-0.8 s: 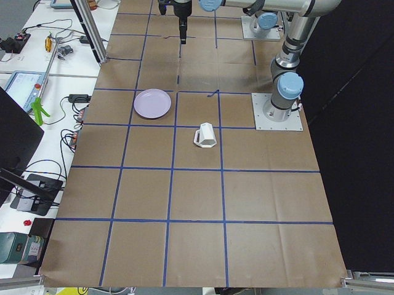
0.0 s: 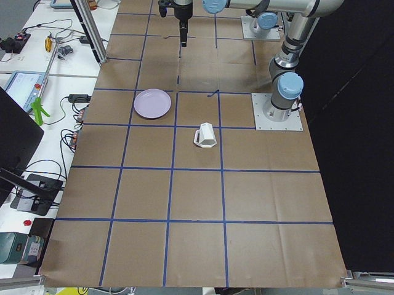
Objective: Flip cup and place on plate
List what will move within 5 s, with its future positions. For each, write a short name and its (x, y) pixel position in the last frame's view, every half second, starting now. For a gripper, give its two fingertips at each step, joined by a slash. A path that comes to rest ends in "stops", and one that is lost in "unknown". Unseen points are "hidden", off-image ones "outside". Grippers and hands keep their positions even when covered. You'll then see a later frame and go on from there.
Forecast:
white faceted cup: (206, 135) (206, 135) (206, 135) (206, 135) (206, 135) (206, 135) (205, 135) (203, 134) (202, 134) (195, 118) (184, 90)
black robot gripper: (184, 47)/(184, 42) (189, 77)/(189, 73) (193, 108)/(193, 103) (198, 130)/(198, 127) (205, 130)/(205, 134) (208, 129)/(207, 136) (207, 128)/(207, 135) (205, 128)/(205, 134) (204, 128)/(204, 132) (196, 113)/(196, 115) (184, 83)/(184, 82)

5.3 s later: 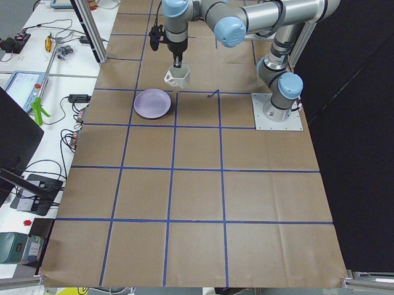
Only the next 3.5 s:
white faceted cup: (178, 76) (159, 72) (140, 68) (143, 77) (147, 86) (151, 95) stops
black robot gripper: (177, 68)/(177, 66) (160, 64)/(159, 62) (142, 61)/(141, 59) (145, 70)/(144, 68) (148, 79)/(147, 78) (152, 89)/(151, 87) (156, 82)/(154, 79) (161, 73)/(158, 69)

